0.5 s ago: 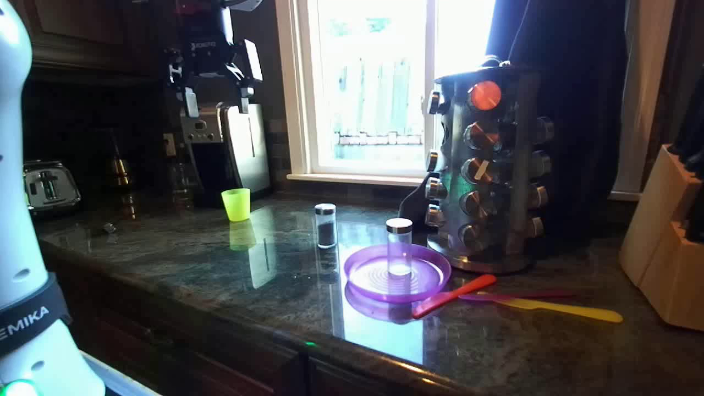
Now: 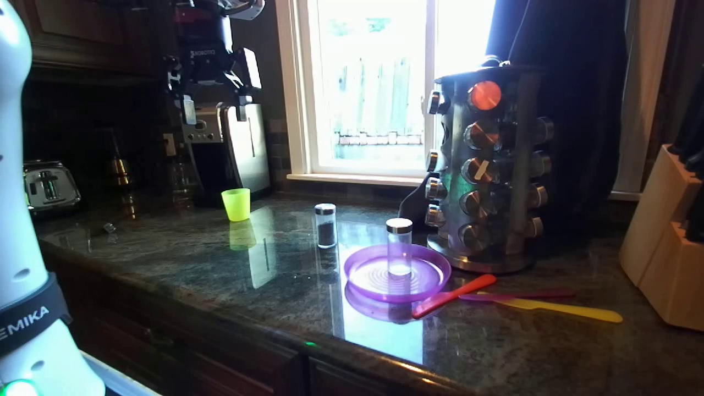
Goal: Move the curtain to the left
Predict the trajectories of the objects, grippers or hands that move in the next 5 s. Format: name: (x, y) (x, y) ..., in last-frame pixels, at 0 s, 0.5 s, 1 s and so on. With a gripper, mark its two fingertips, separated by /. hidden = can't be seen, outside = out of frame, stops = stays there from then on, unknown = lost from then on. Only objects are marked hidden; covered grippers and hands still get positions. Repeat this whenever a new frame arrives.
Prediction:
black robot gripper: (190, 124)/(242, 120) (256, 93)/(299, 85) (322, 62)/(356, 50) (376, 32)/(403, 17) outside outside outside outside outside outside outside

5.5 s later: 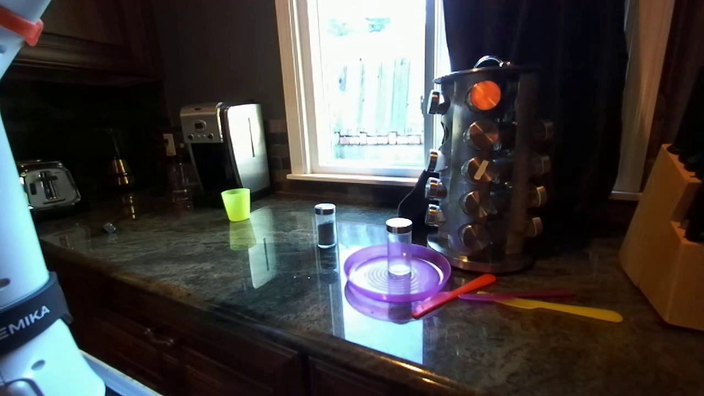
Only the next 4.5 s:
dark curtain: (528, 117) (515, 114) (507, 111) (494, 109) (483, 110) (463, 110) (426, 110) (402, 109) (419, 111) (422, 111)
pink-orange plastic cup: hidden hidden hidden hidden hidden (431, 213) (429, 214) (423, 216) (414, 221) (402, 224)

